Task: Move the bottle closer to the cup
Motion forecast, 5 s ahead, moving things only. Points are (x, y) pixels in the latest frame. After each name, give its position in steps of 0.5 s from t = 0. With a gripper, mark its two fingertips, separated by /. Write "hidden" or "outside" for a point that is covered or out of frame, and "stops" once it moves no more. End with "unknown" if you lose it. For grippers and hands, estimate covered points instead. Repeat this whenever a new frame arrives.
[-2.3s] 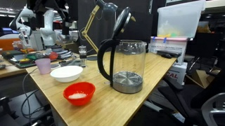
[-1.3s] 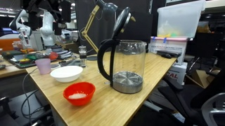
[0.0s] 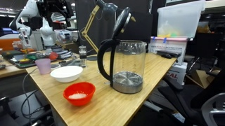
gripper: (69, 27)/(53, 27) (70, 28)/(56, 28) (78, 32)/(67, 32) (78, 32)/(68, 32) (79, 35)/(72, 34) (79, 39)/(75, 38) (79, 39)/(75, 39) (79, 44)/(77, 43) (80, 45)/(78, 43) (80, 48)/(79, 46) (80, 49)/(79, 48)

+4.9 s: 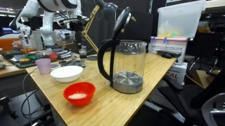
clear bottle with dark band: (83, 56) (83, 56) (84, 55) (85, 53) (87, 49) (84, 44) (76, 42) (68, 44) (60, 45) (50, 47) (38, 49)
gripper: (80, 49)/(79, 48) (81, 50)/(81, 49) (83, 52)/(83, 51) (85, 50)/(85, 49) (88, 44)/(86, 43) (86, 40)/(82, 39) (76, 36)/(71, 35) (66, 38)/(62, 37) (65, 39)/(61, 38) (51, 39)/(46, 38) (41, 42)/(35, 41)

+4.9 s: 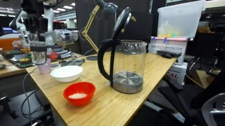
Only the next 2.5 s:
clear bottle with dark band: (38, 49) (35, 52) (39, 58) (40, 60) (43, 64) (43, 65)
gripper: (41, 41)/(35, 41) (38, 45)/(32, 44) (41, 51)/(37, 50) (42, 53)/(39, 51) (45, 57)/(42, 56) (47, 56)/(43, 54)

